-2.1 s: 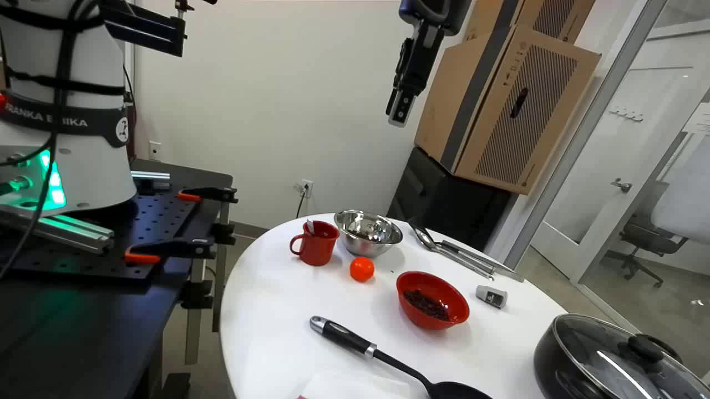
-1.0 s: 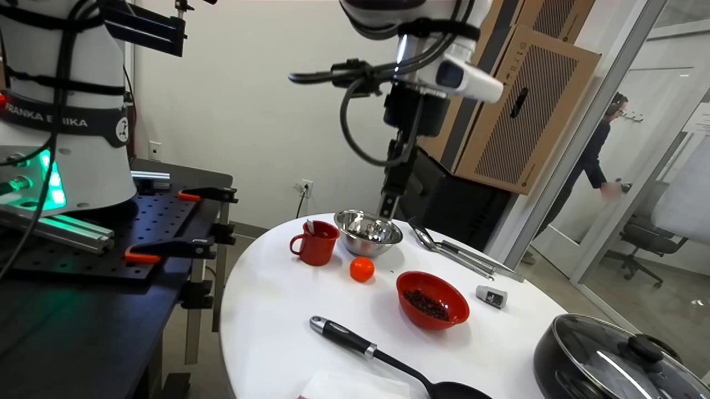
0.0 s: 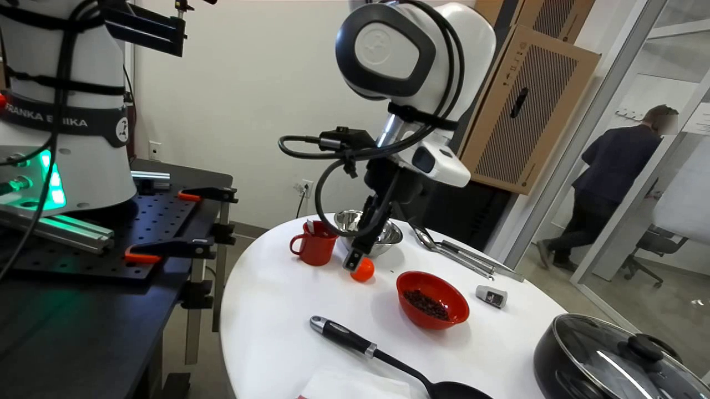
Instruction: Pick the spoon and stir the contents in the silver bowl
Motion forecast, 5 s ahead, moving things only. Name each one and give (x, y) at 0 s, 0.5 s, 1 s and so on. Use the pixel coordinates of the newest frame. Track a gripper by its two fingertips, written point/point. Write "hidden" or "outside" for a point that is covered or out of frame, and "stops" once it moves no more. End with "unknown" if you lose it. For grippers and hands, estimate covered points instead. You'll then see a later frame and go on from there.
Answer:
black serving spoon: (397, 364) (397, 364) (397, 364) (397, 364) (397, 364) (398, 364) (399, 365) (432, 360) (459, 303) (435, 261) (422, 244)
gripper: (351, 270)/(360, 245) (331, 293)/(339, 268) (318, 311)/(329, 289) (319, 328)/(336, 305) (330, 342)/(346, 319) (338, 351)/(348, 336) (340, 350)/(346, 342) (363, 347)/(369, 338) (386, 298)/(385, 291) (387, 250)/(378, 247) (385, 249)/(376, 246)

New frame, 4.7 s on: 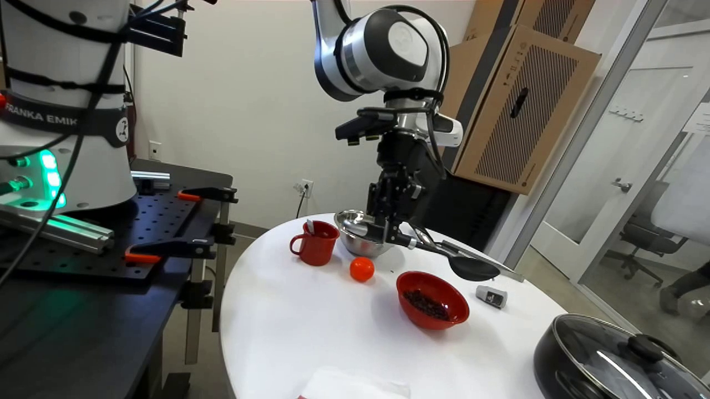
black serving spoon: (430, 248) (414, 241) (397, 204) (376, 196) (371, 198) (366, 202) (368, 203) (371, 203) (374, 204) (380, 207) (385, 210)
gripper: (389, 246)/(380, 243) (383, 242)/(373, 239) (394, 204)/(381, 202) (386, 194)/(372, 191) (381, 195)/(366, 191) (379, 198)/(365, 193) (384, 197)/(371, 194) (393, 192)/(380, 188) (396, 195)/(384, 191) (399, 201)/(386, 198) (405, 200)/(392, 198)

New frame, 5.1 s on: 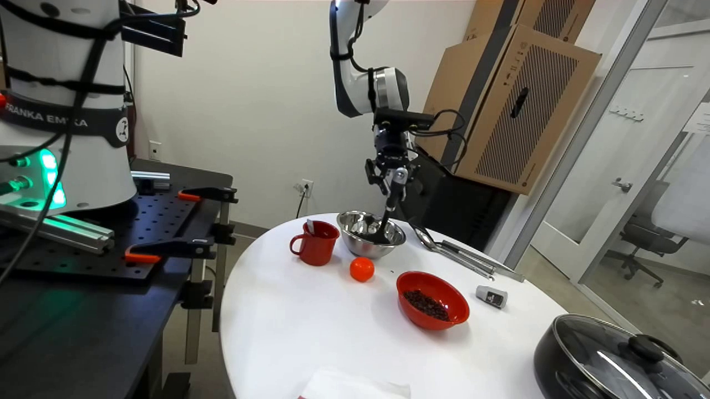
black serving spoon: (386, 211) (378, 206) (373, 205) (374, 207) (374, 209) (373, 208) (368, 203) (371, 203) (365, 203) (366, 204) (374, 205)
gripper: (405, 199)/(392, 198) (393, 198)/(381, 198) (390, 190)/(377, 188) (396, 179)/(383, 176) (394, 184)/(380, 183) (391, 188)/(378, 187) (389, 191)/(377, 188) (394, 183)/(382, 180) (387, 186)/(374, 184) (387, 188)/(374, 187) (393, 187)/(380, 187)

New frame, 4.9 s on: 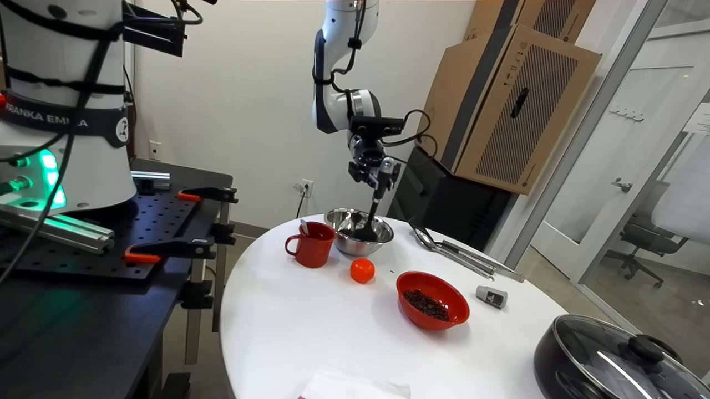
silver bowl: (358, 232) (358, 232) (358, 232) (355, 231) (353, 230) (354, 230) (353, 230) (346, 229) stops
gripper: (393, 187)/(380, 188) (394, 170)/(381, 170) (390, 172)/(377, 171) (385, 181)/(373, 179) (385, 187)/(373, 186) (395, 188)/(383, 188) (399, 178)/(386, 178) (391, 187)/(380, 183) (390, 193)/(379, 190) (397, 192)/(386, 191) (403, 182)/(392, 182)

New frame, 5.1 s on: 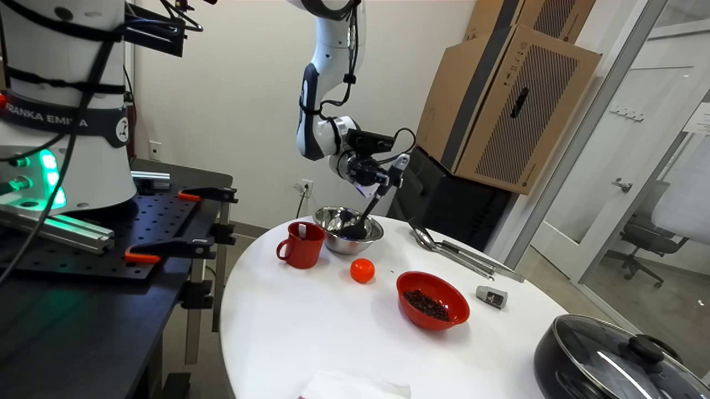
black serving spoon: (373, 202) (367, 204) (367, 206) (376, 203) (376, 205) (370, 206) (372, 206) (377, 203) (377, 202) (382, 198) (397, 174)
gripper: (402, 183)/(391, 182) (398, 190)/(388, 187) (398, 192)/(387, 192) (405, 186)/(395, 186) (408, 183)/(398, 184) (401, 192)/(392, 189) (403, 191)/(393, 191) (406, 186)/(396, 188) (405, 179)/(394, 179) (412, 177)/(401, 176) (426, 153)/(414, 153)

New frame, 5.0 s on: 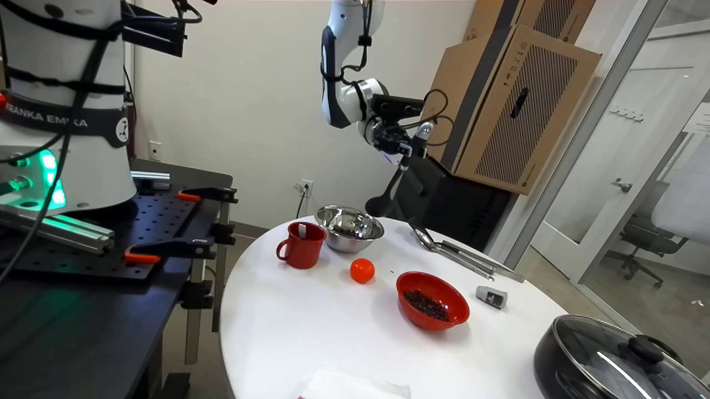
black serving spoon: (397, 174) (400, 171) (396, 186) (392, 202) (392, 205) (415, 225) (417, 221) (412, 202) (410, 201) (415, 222) (419, 243)
gripper: (426, 153)/(414, 153) (421, 158)/(406, 158) (404, 185)/(387, 185) (392, 196)/(375, 196) (381, 202)/(367, 201) (385, 222)/(375, 219) (384, 220)/(377, 218) (378, 188)/(369, 189) (382, 162)/(369, 164) (382, 188)/(368, 188) (397, 212)/(383, 212)

